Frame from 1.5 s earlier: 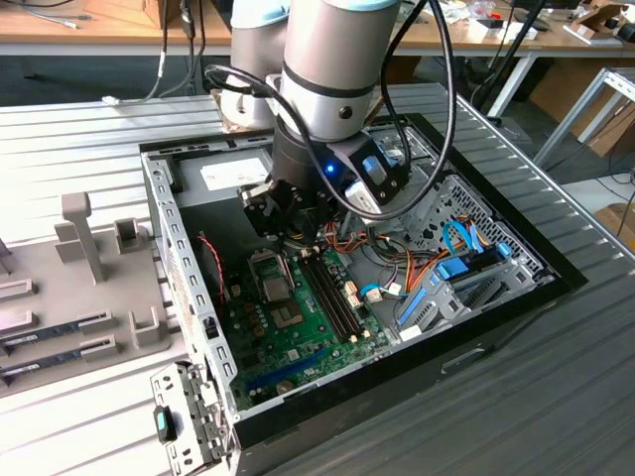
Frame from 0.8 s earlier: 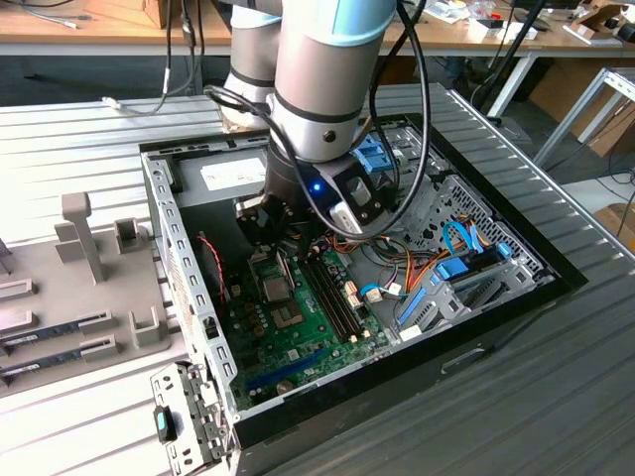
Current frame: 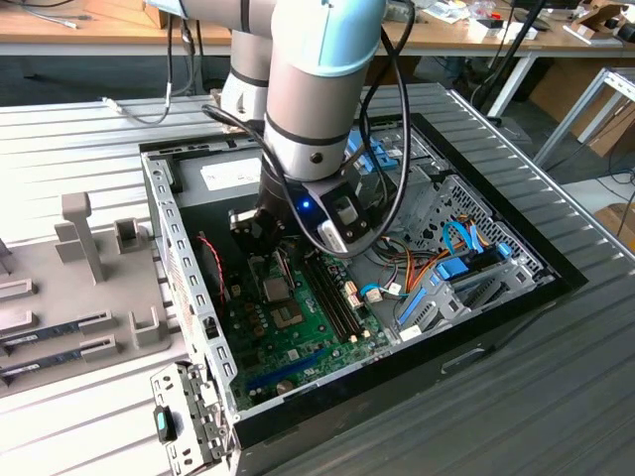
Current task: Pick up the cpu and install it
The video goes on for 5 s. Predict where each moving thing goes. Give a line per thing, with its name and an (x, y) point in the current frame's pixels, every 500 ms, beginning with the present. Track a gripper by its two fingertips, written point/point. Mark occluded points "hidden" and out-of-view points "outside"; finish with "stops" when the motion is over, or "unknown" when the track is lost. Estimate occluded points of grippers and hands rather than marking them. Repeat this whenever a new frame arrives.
gripper: (296, 264)/(268, 267) (295, 269)/(267, 272) (295, 274)/(267, 277) (296, 273)/(266, 277) (296, 277)/(264, 281) (295, 281)/(263, 285) (295, 285)/(263, 289) stops

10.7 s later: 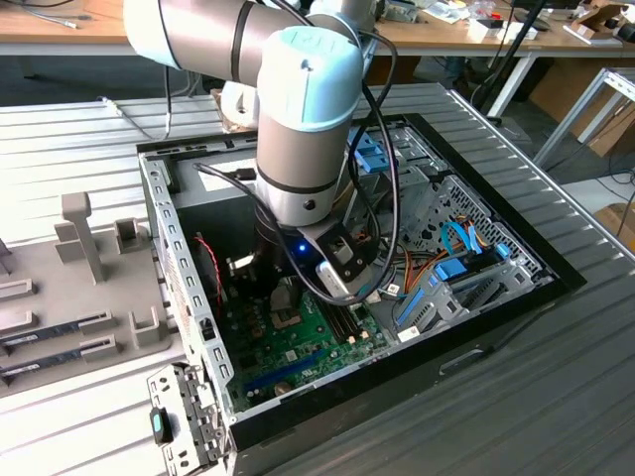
square silver CPU: (280, 297) (281, 301) (282, 303) (284, 306) (285, 308) stops
gripper: (294, 301)/(268, 307) (295, 302)/(269, 309) (298, 308)/(271, 315) (300, 311)/(274, 318) (300, 312)/(274, 320) (300, 314)/(274, 321) (300, 315)/(275, 323) (301, 316)/(275, 324) (301, 315)/(275, 324) (302, 305)/(272, 315) (299, 307)/(275, 316)

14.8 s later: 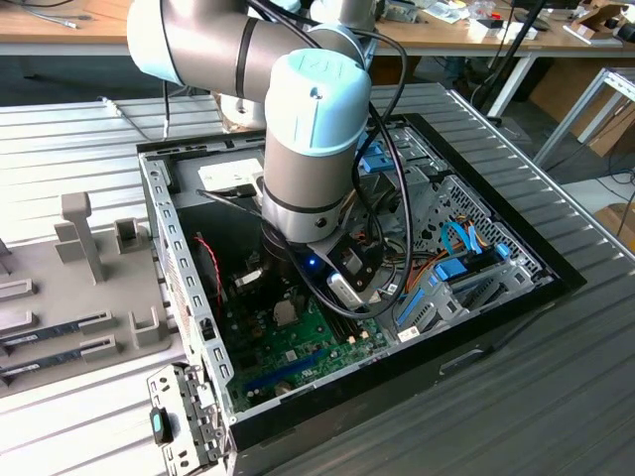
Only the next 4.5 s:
gripper: (299, 308)/(272, 317) (302, 305)/(270, 316) (302, 303)/(273, 313) (300, 305)/(294, 307) (303, 305)/(303, 305) (310, 302)/(310, 302) (314, 298)/(313, 298) stops

